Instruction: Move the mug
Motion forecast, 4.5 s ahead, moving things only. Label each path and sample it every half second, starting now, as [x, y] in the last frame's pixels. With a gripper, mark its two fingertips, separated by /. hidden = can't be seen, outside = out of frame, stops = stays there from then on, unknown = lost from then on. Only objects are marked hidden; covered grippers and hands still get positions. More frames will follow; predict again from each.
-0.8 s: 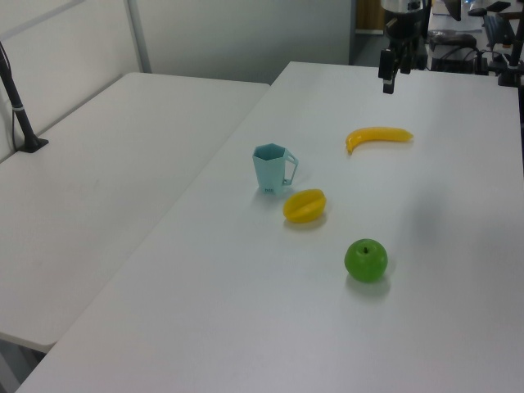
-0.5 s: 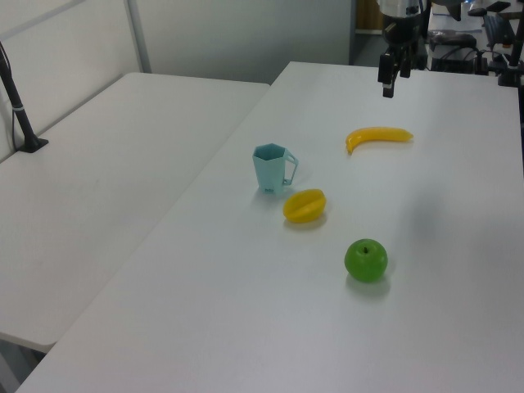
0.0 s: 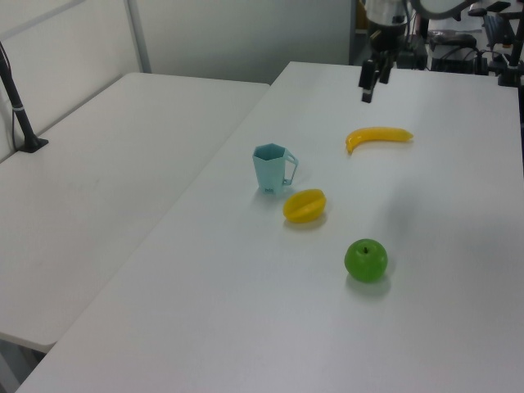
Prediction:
light blue hexagonal mug: [273, 168] [273, 168] [273, 168] [273, 168] [273, 168] [271, 169] [272, 162] [317, 155] [349, 160] [362, 164]
gripper: [382, 84]/[366, 101] [334, 119]/[322, 137] [314, 140]/[307, 159] [299, 155]/[290, 171] [294, 168]/[288, 179] [292, 173]/[288, 179] [291, 170]/[288, 174] [337, 154]/[334, 159] [375, 165]/[372, 170] [397, 163]/[389, 176]

